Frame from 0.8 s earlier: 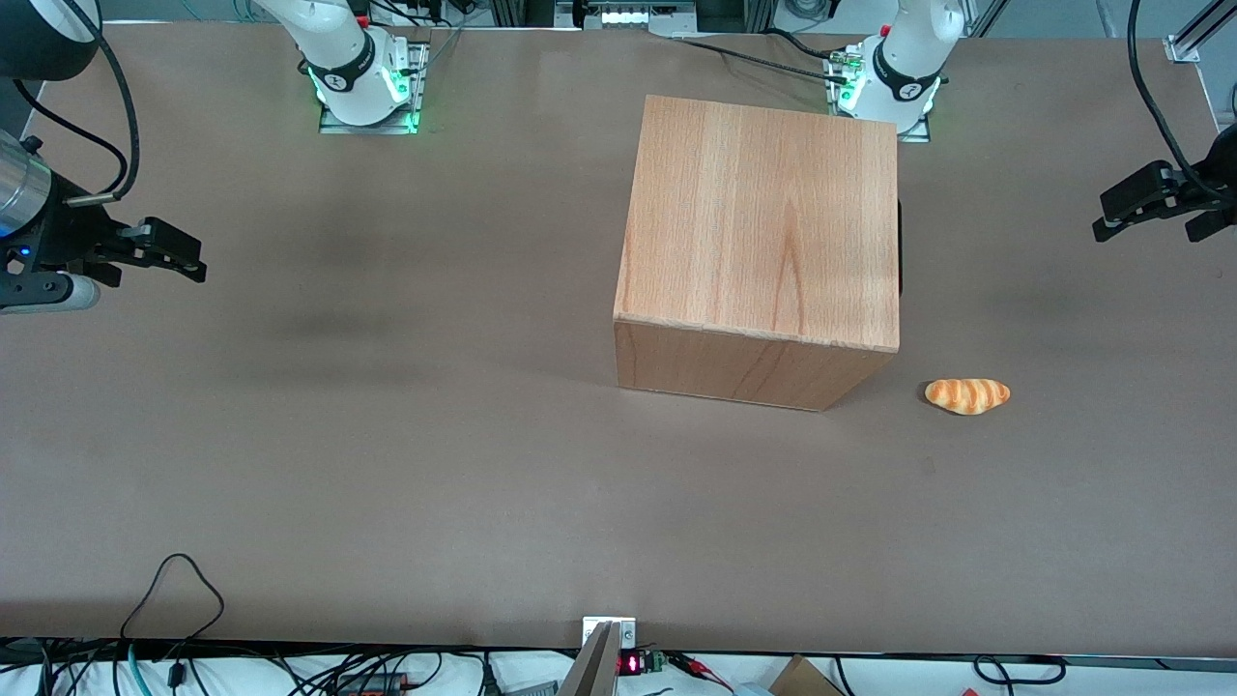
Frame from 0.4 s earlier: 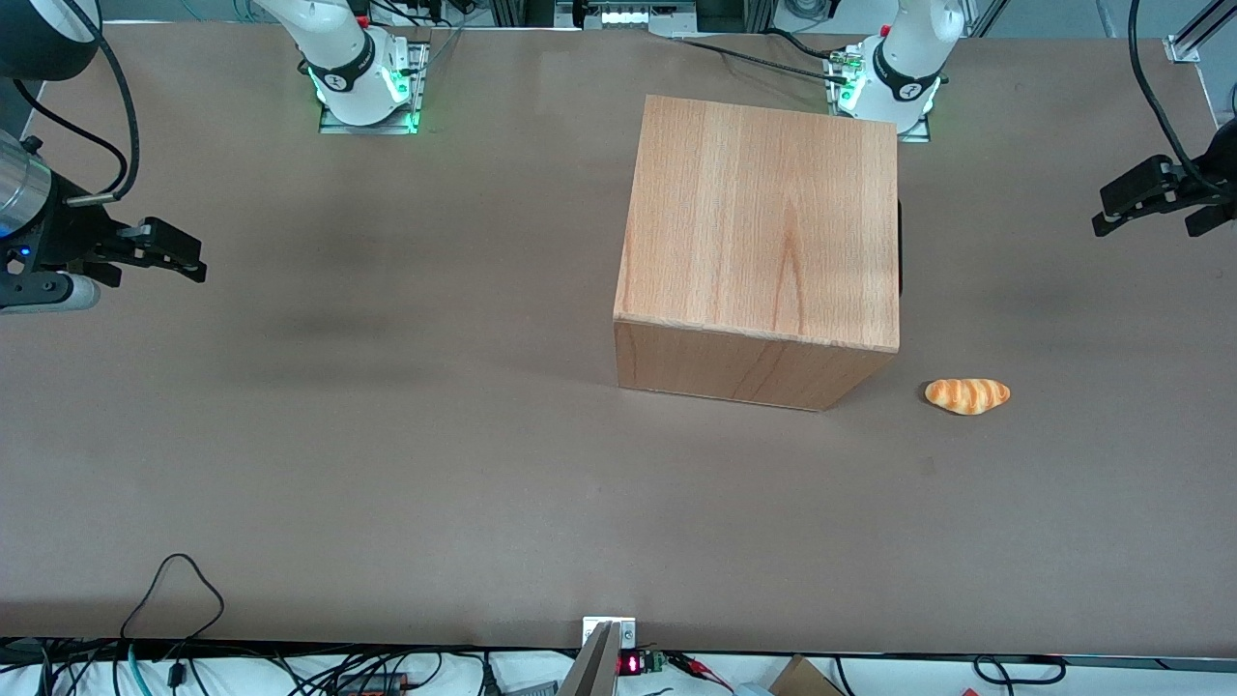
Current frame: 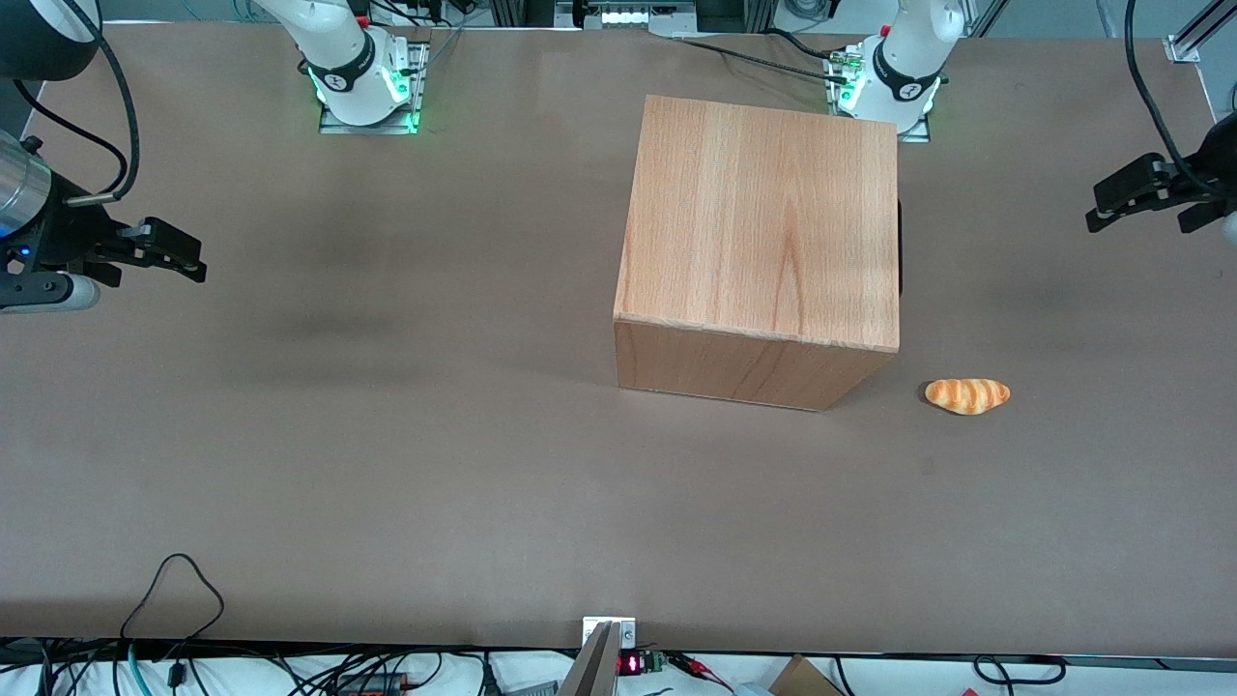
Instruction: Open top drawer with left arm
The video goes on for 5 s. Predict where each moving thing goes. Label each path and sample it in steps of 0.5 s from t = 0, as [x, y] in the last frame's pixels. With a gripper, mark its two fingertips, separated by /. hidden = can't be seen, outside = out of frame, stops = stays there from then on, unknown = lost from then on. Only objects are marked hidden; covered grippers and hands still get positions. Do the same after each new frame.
wooden top drawer with black handle: [777, 249] [777, 249] [777, 249] [777, 249] [777, 249] [777, 249] [777, 249] [777, 249] [790, 251] [821, 255] [842, 256]
right gripper: [1088, 224]/[1094, 191] [982, 256]/[990, 232] [921, 274]/[925, 253] [903, 275]/[909, 255] [899, 272]/[903, 253] [897, 270]/[901, 251] [897, 269]/[901, 251] [897, 271]/[899, 257] [902, 274]/[904, 261] [933, 278]/[935, 266] [955, 282]/[957, 270]

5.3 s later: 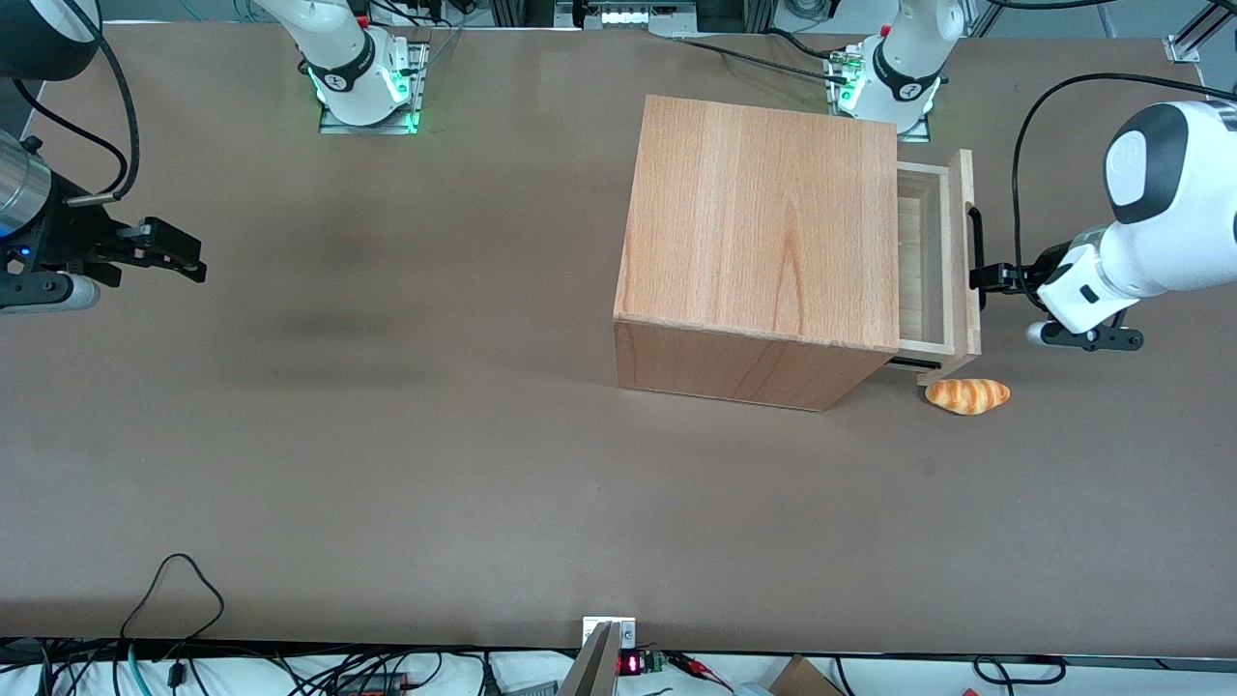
wooden top drawer with black handle: [854, 257] [877, 259] [899, 263] [912, 265] stops
right gripper: [968, 284]/[970, 273] [993, 288]/[995, 274] [1018, 292]/[1020, 278] [1032, 294]/[1034, 280] [1042, 296]/[1044, 282] [1073, 302]/[1080, 279] [1083, 288]/[1092, 261] [1071, 269]/[1078, 238] [1073, 248]/[1079, 215] [1082, 239]/[1088, 203] [1084, 238]/[1092, 201]

